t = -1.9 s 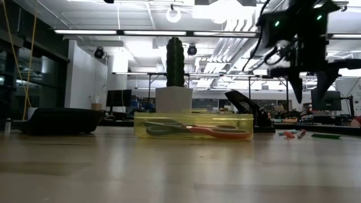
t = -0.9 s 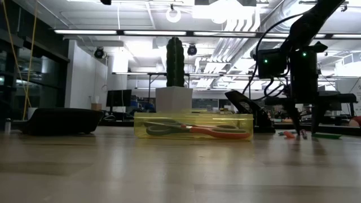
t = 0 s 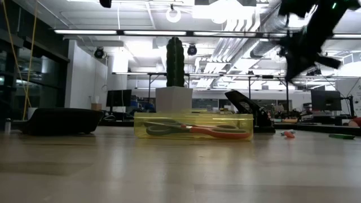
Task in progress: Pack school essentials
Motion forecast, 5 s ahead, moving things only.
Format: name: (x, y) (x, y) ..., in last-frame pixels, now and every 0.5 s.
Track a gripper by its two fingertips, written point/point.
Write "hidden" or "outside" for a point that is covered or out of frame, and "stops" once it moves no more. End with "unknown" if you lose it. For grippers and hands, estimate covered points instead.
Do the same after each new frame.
pencil with red eraser cap: (288, 78) (252, 16) (250, 7) (214, 28) (204, 84) (201, 116) (200, 125) stops
robot's left gripper: outside outside outside outside outside outside outside outside outside outside (93, 6)/outside
robot's right gripper: (285, 82)/(285, 82) (245, 3)/(245, 3) outside (205, 15)/(205, 15) (187, 84)/(187, 84) (192, 100)/(192, 102) (205, 74)/(207, 82) (224, 15)/(226, 24) outside/(223, 1) stops

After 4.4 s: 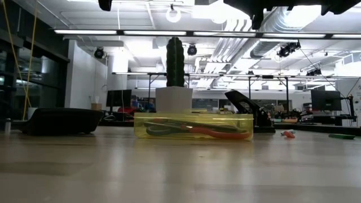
pink and white flat packet: hidden hidden hidden hidden hidden hidden hidden hidden (29, 52) (101, 27) (172, 4)
robot's left gripper: outside outside outside outside outside outside outside outside (12, 44)/(12, 44) outside outside
robot's right gripper: outside outside/(223, 0) outside/(223, 9) (224, 4)/(223, 14) (224, 5)/(223, 15) (225, 10)/(224, 19) (225, 10)/(224, 21) (225, 10)/(224, 21) (225, 10)/(224, 21) outside/(223, 11) outside/(223, 4)

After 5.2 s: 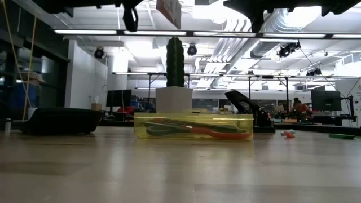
pencil with red eraser cap: (200, 125) (200, 125) (200, 125) (200, 125) (191, 131) stops
pink and white flat packet: (169, 8) (174, 23) (201, 70) (208, 104) (210, 121) (210, 124) stops
robot's left gripper: outside outside (206, 46)/(206, 46) (215, 86)/(215, 86) (216, 86)/(218, 84) outside outside outside outside stops
robot's right gripper: outside/(223, 3) outside/(223, 3) outside/(223, 1) outside/(223, 0) outside/(223, 1) outside outside outside (240, 64)/(247, 75) (284, 109)/(297, 114) (284, 126)/(298, 130)

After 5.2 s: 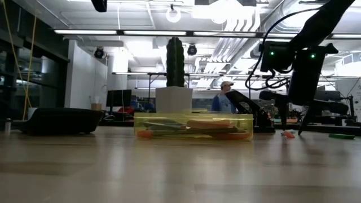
light blue pen: (288, 133) (305, 133) (256, 39) hidden hidden hidden (201, 85) (197, 105) (194, 126) (193, 130) (193, 130)
robot's right gripper: (283, 131)/(295, 134) (300, 130)/(301, 131) (251, 50)/(251, 50) outside outside outside (199, 94)/(199, 94) (196, 116)/(196, 116) (197, 109)/(198, 108) (247, 85)/(248, 90) outside/(229, 13)

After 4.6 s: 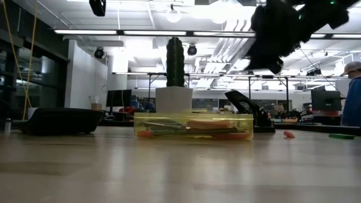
robot's left gripper: outside outside outside (73, 1)/outside outside outside outside outside (82, 8)/(80, 7) outside outside
robot's right gripper: (239, 65)/(240, 74) outside/(229, 13) outside/(229, 13) outside/(229, 13) outside/(229, 14) outside/(229, 14) outside/(229, 14) outside/(229, 14) outside/(229, 16) outside/(229, 14) outside/(229, 13)

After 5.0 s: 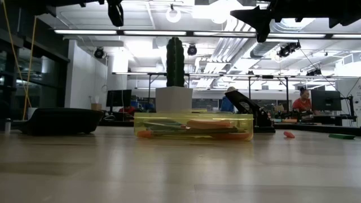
small red eraser: hidden hidden (174, 84) (179, 114) (183, 127) stops
orange eraser: (289, 135) (289, 135) (289, 135) (289, 135) (289, 135) (289, 135) (289, 135) (289, 135) (289, 135) (290, 135) (272, 104)
robot's left gripper: outside outside (177, 79)/(178, 78) (175, 106)/(176, 106) (181, 55)/(183, 46) outside outside outside stops
robot's right gripper: outside/(229, 13) outside/(229, 13) outside/(228, 14) outside/(228, 15) outside/(228, 13) outside/(229, 8) outside/(229, 8) (265, 77)/(277, 83) (288, 121)/(305, 122) (280, 139)/(295, 139) (288, 127)/(289, 127)

